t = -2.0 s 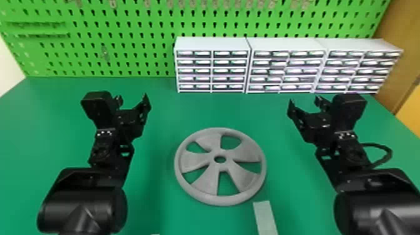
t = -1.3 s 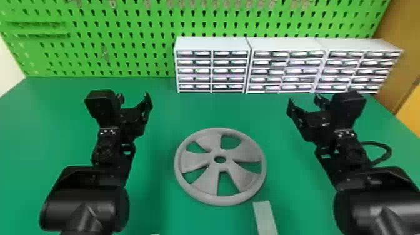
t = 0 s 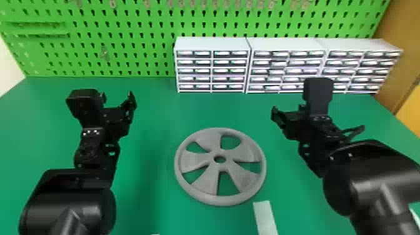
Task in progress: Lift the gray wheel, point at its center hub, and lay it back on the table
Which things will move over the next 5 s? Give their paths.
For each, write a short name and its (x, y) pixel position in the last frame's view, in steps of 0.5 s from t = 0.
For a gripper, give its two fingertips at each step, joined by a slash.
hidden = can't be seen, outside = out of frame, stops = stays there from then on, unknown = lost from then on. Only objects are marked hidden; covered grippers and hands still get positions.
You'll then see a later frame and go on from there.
gray five-spoke wheel: (220, 165) (220, 165) (220, 165) (220, 165) (220, 165) (220, 165) (220, 165) (216, 167) (215, 174) (217, 175) (219, 173)
robot's left gripper: (107, 93)/(131, 92) (98, 92)/(122, 91) (92, 89)/(117, 89) (78, 76)/(106, 77) (73, 68)/(101, 70) (75, 67)/(104, 69) (76, 66)/(104, 69) (76, 66)/(104, 69) (76, 66)/(104, 69) (78, 59)/(107, 62) (83, 51)/(112, 55)
robot's right gripper: (277, 106)/(299, 105) (264, 117)/(285, 116) (251, 141)/(271, 141) (253, 152)/(274, 152) (252, 159)/(272, 159) (249, 163)/(269, 162) (246, 165)/(266, 164) (247, 168)/(262, 167) (252, 168)/(257, 168) (255, 166)/(259, 165) (255, 162)/(259, 162)

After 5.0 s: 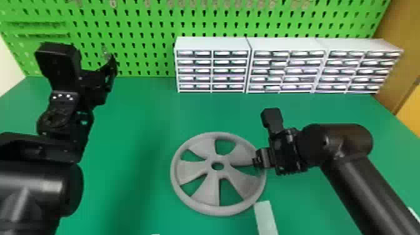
gray five-spoke wheel: (219, 173) (220, 164) (225, 152) (225, 127) (222, 104) (220, 87) (222, 63) (222, 48) (215, 42) (212, 43) (212, 45)
robot's left gripper: (83, 51)/(112, 55) (84, 52)/(112, 56) (85, 55)/(113, 59) (88, 59)/(116, 63) (91, 63)/(118, 66) (94, 64)/(122, 67) (96, 66)/(123, 69) (98, 68)/(125, 70) (103, 69)/(129, 71) (105, 71)/(131, 73) (119, 80)/(120, 80)
robot's right gripper: (255, 162)/(259, 162) (256, 153)/(260, 152) (260, 143)/(264, 142) (264, 119)/(268, 119) (261, 96)/(266, 95) (260, 79)/(265, 79) (266, 62)/(271, 62) (270, 44)/(275, 45) (267, 38)/(272, 38) (262, 40)/(268, 39) (263, 42)/(268, 42)

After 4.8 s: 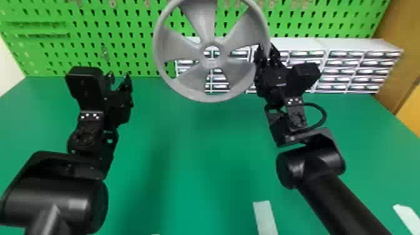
gray five-spoke wheel: (211, 45) (213, 46) (215, 47) (215, 48) (214, 49) (209, 51) (208, 51) (207, 53) (205, 53) (202, 53) (200, 54)
robot's left gripper: (116, 74)/(126, 75) (119, 83)/(119, 83) (122, 86)/(123, 86) (155, 95)/(155, 95) (184, 98)/(184, 98) (211, 91)/(212, 91) (216, 82)/(217, 82) (210, 73)/(211, 73) (204, 65)/(205, 65) (200, 60)/(200, 60) (200, 59)/(201, 59)
robot's right gripper: (262, 42)/(268, 41) (263, 43)/(269, 42) (264, 44)/(270, 44) (266, 45)/(271, 45) (264, 45)/(269, 45) (259, 47)/(264, 46) (258, 48)/(263, 47) (257, 49)/(262, 49) (255, 50)/(260, 49) (253, 48)/(258, 48) (250, 49)/(255, 48)

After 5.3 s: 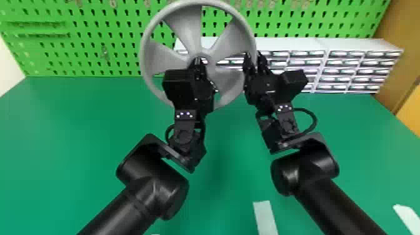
gray five-spoke wheel: (198, 54) (198, 54) (199, 54) (199, 54) (199, 54) (200, 54) (202, 54) (204, 55) (207, 56) (211, 57) (214, 58)
robot's left gripper: (200, 58)/(201, 58) (200, 58)/(201, 58) (200, 58)/(200, 58) (200, 58)/(200, 58) (200, 59)/(201, 59) (201, 59)/(201, 59) (207, 66)/(207, 66) (211, 76)/(212, 76) (197, 85)/(198, 85) (169, 87)/(169, 87) (127, 85)/(127, 85)
robot's right gripper: (249, 49)/(254, 49) (249, 49)/(254, 49) (249, 49)/(255, 49) (250, 49)/(255, 49) (250, 49)/(255, 49) (250, 49)/(256, 49) (254, 49)/(259, 48) (254, 50)/(259, 50) (256, 52)/(261, 51) (259, 52)/(264, 51) (263, 52)/(268, 52)

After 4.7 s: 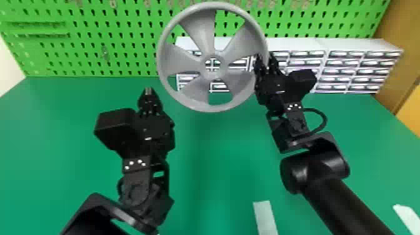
gray five-spoke wheel: (213, 57) (215, 58) (217, 58) (217, 59) (215, 62) (211, 68) (204, 90) (204, 106) (205, 125) (207, 144) (208, 156)
robot's left gripper: (152, 88)/(152, 88) (110, 84)/(110, 84) (71, 79)/(72, 79) (59, 81)/(79, 77) (61, 80)/(80, 77) (62, 80)/(80, 76) stops
robot's right gripper: (261, 52)/(266, 51) (264, 53)/(269, 52) (266, 53)/(271, 53) (265, 53)/(270, 53) (263, 55)/(268, 55) (258, 60)/(263, 59) (244, 78)/(248, 77) (240, 89)/(245, 88) (242, 109)/(247, 109) (242, 129)/(246, 128) (242, 140)/(246, 139)

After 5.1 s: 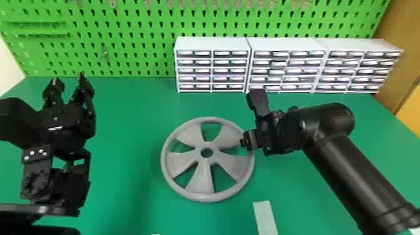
robot's left gripper: (63, 77)/(82, 73) (64, 78)/(83, 74) (64, 77)/(83, 73) (64, 77)/(83, 73) (66, 76)/(83, 73) (71, 75)/(80, 73) (72, 75)/(80, 74) (72, 76)/(80, 74) (71, 77)/(79, 75) (71, 78)/(79, 76) (77, 82)/(89, 80)
robot's right gripper: (242, 141)/(246, 140) (243, 146)/(247, 145) (243, 147)/(247, 146) (244, 147)/(248, 146) (240, 149)/(252, 147) (238, 148)/(257, 146) (239, 148)/(258, 145) (240, 146)/(259, 144) (242, 129)/(261, 128) (243, 104)/(263, 103) (244, 84)/(265, 83)

